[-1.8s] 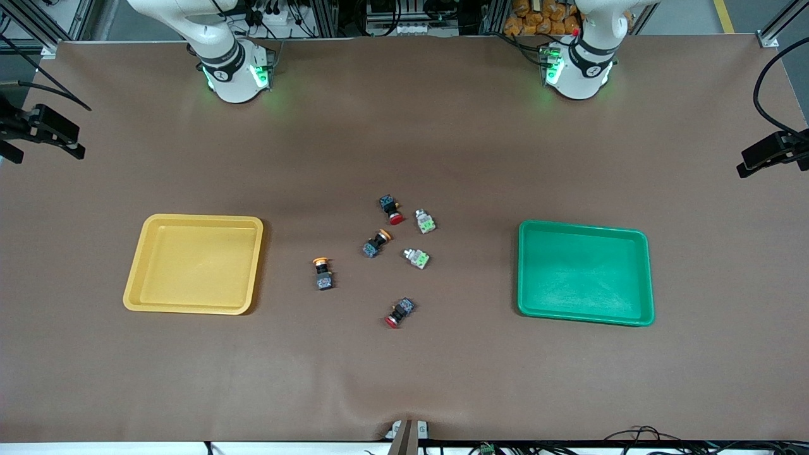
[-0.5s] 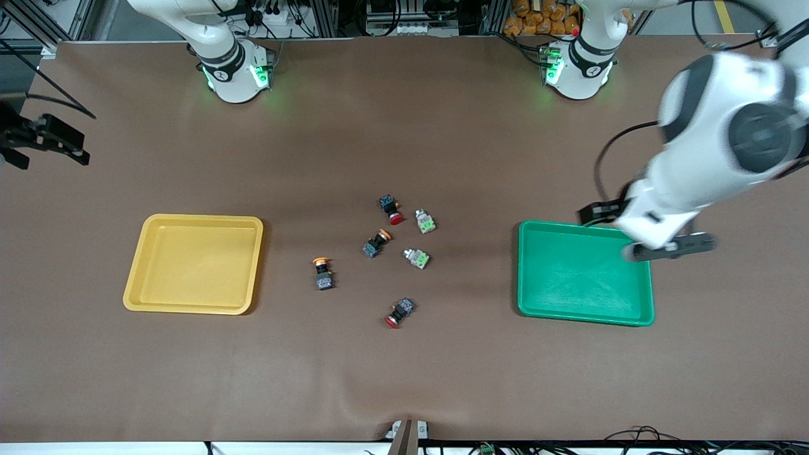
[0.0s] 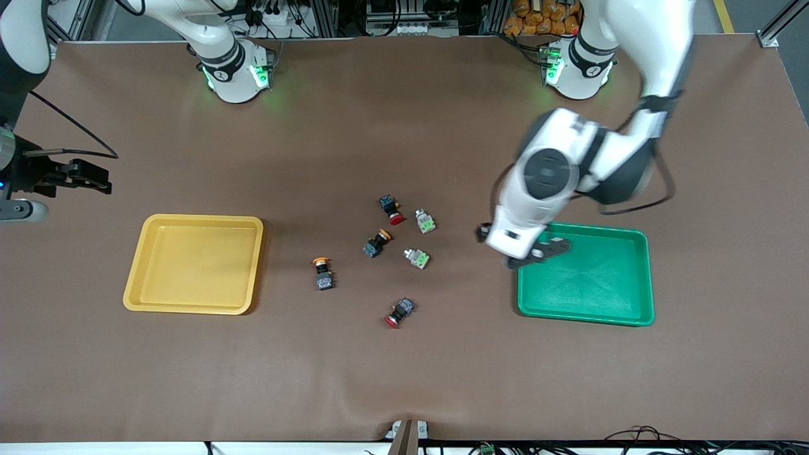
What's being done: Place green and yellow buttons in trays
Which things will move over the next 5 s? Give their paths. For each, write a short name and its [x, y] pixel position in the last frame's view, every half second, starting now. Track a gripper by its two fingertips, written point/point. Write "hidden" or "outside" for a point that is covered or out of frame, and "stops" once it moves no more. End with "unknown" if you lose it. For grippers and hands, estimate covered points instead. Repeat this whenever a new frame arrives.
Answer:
yellow-capped push button: [324, 273] [324, 273] [324, 273] [324, 273] [324, 273] [324, 272] [319, 270] [273, 269] [197, 262] stops
green and white button: [425, 221] [425, 221] hidden hidden hidden hidden hidden hidden hidden [559, 255] [556, 255]
robot's left gripper: [494, 240]/[531, 227] [448, 219]/[483, 206] [422, 227]/[455, 215] [417, 225]/[449, 214] [411, 225]/[441, 214] [411, 227]/[437, 215] [415, 226]/[434, 218] [434, 239]/[447, 233] [507, 257]/[522, 252] [563, 261]/[577, 256] [551, 259]/[569, 253]
robot's right gripper: [57, 192]/[108, 189] [129, 223]/[175, 218] [198, 277]/[239, 274] [257, 297]/[294, 291] [292, 290]/[325, 284] [301, 283]/[334, 277] [315, 280]/[330, 277] [266, 276]/[281, 274] [182, 265]/[196, 265] [185, 263]/[199, 264] [174, 263]/[205, 265]

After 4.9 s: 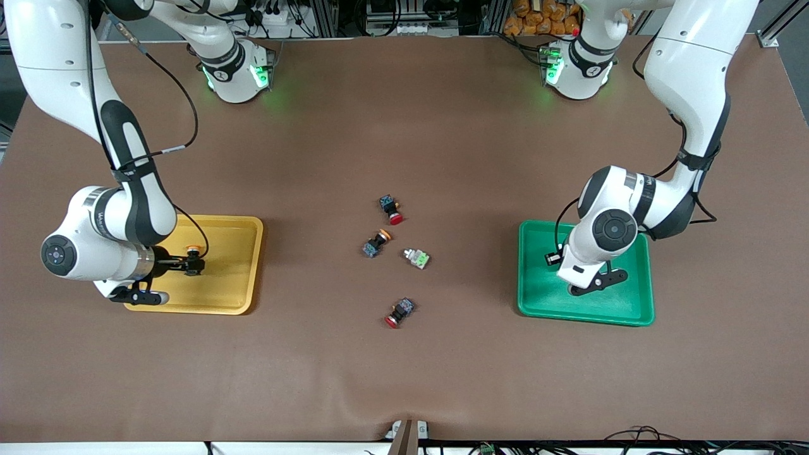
green and white button: [416, 258] [416, 258] [416, 258] [416, 258] [416, 258] [416, 258] [416, 258] [418, 261] [420, 264] [428, 269] [436, 273]
robot's left gripper: [559, 261]/[573, 255] [531, 258]/[564, 249] [475, 257]/[506, 243] [436, 267]/[463, 247] [422, 273]/[446, 250] [414, 271]/[435, 248] [412, 271]/[430, 251] [414, 269]/[423, 259] [417, 275]/[426, 264] [428, 286]/[437, 275] [432, 287]/[440, 275]
robot's right gripper: [175, 263]/[202, 265] [190, 265]/[221, 264] [234, 256]/[264, 263] [263, 249]/[292, 262] [264, 249]/[292, 263] [265, 250]/[293, 264] [267, 250]/[295, 265] [269, 250]/[297, 266] [302, 240]/[331, 257] [318, 239]/[346, 257] [353, 236]/[379, 253]

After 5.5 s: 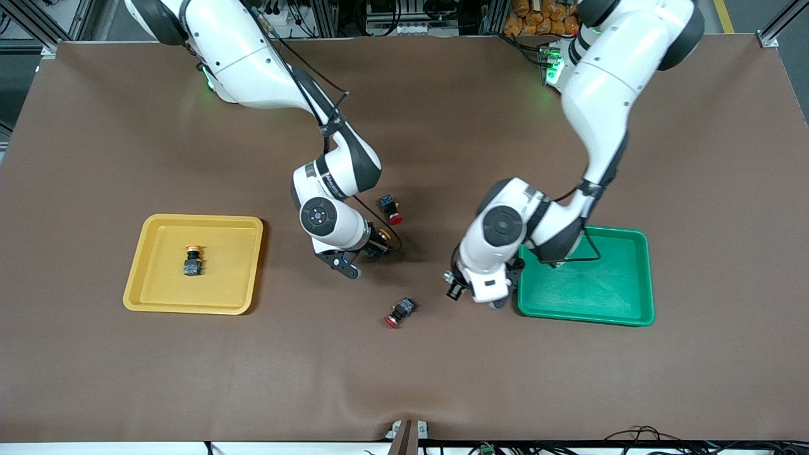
yellow-capped push button: [377, 243] [367, 245] [305, 254] [245, 265] [221, 267] stops
green and white button: [456, 279] [515, 281] [565, 267] [600, 260] stops
robot's left gripper: [456, 292]/[463, 279] [514, 289]/[523, 277] [560, 273]/[573, 264] [599, 266]/[613, 260] [608, 270]/[631, 262] [635, 259]/[675, 245] [676, 232]/[726, 218] [702, 207]/[758, 195] [721, 165]/[776, 155] [700, 136]/[753, 128] [684, 125]/[737, 118]
robot's right gripper: [367, 236]/[387, 247] [365, 242]/[376, 249] [296, 249]/[310, 256] [237, 261]/[250, 265] [215, 265]/[228, 265] [202, 265]/[229, 266] [179, 276]/[212, 275] [106, 264]/[146, 263] [23, 207]/[69, 206] outside/[40, 156] [14, 133]/[63, 135]

